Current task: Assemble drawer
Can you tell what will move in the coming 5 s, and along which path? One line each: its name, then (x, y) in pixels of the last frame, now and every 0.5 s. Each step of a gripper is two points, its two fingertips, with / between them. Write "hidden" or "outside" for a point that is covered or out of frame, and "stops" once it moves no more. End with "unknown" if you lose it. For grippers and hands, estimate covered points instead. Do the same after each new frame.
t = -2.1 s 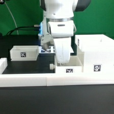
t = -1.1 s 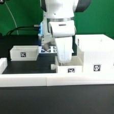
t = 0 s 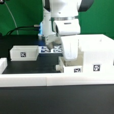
white drawer with knob: (75, 66) (75, 66) (75, 66) (75, 66) (79, 66) (85, 65) (90, 65) (91, 65) stops
gripper: (68, 65)/(67, 63) (66, 57)/(63, 52) (57, 58)/(55, 52) (45, 67)/(43, 60) (53, 69)/(51, 61) (63, 69)/(61, 60) (70, 69)/(67, 60) (65, 68)/(63, 60) (46, 60)/(47, 53) (38, 56)/(42, 49) (36, 56)/(43, 49)

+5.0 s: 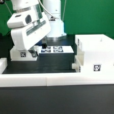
white drawer with knob: (24, 53) (24, 53) (24, 53) (24, 53) (24, 53) (24, 53) (24, 53) (24, 53) (25, 53) (26, 53) (28, 53)
gripper: (36, 56)/(43, 49) (26, 49)/(40, 45) (25, 47)/(41, 44) (26, 47)/(42, 44) (26, 50)/(42, 48) (27, 49)/(42, 48) (36, 51)/(51, 50) (32, 54)/(47, 53) (33, 54)/(45, 53) (38, 54)/(39, 54) (38, 54)/(39, 54)

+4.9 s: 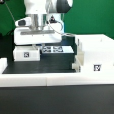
white drawer with knob: (27, 53) (33, 50) (40, 47) (49, 46) (50, 47) (51, 48) (55, 48) (59, 49) (60, 50) (60, 52) (62, 53)
gripper: (38, 54)/(39, 54) (43, 50)/(44, 50) (50, 46)/(51, 46) (60, 45)/(61, 45) (59, 46)/(60, 46) (57, 47)/(58, 47) (56, 48)/(57, 47) (56, 48)/(56, 48) (55, 48)/(55, 48) (55, 51)/(55, 50) (57, 52)/(57, 51)

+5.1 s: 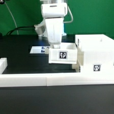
white drawer with knob: (63, 53) (65, 53) (65, 54) (68, 54) (68, 54) stops
gripper: (57, 52)/(57, 51) (58, 51)/(58, 51) (58, 51)/(58, 51) (59, 52)/(59, 52) (60, 52)/(60, 52) (59, 52)/(59, 52) (60, 53)/(60, 52) stops

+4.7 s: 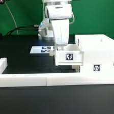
white drawer with knob: (69, 55) (69, 55) (70, 54) (70, 54) (71, 54) (73, 54) (76, 54) (77, 55) stops
gripper: (60, 53)/(60, 53) (60, 53)/(60, 53) (61, 53)/(61, 53) (61, 53)/(60, 53) (61, 53)/(61, 52) (64, 53)/(64, 52) (67, 53)/(66, 52) (68, 52)/(67, 52) (68, 46)/(65, 42) (62, 42)/(59, 39) (54, 50)/(50, 45)

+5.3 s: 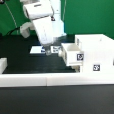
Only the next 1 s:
white drawer with knob: (77, 55) (80, 55) (90, 54)
gripper: (48, 54)/(46, 48) (58, 54)/(56, 48) (68, 54)/(65, 47)

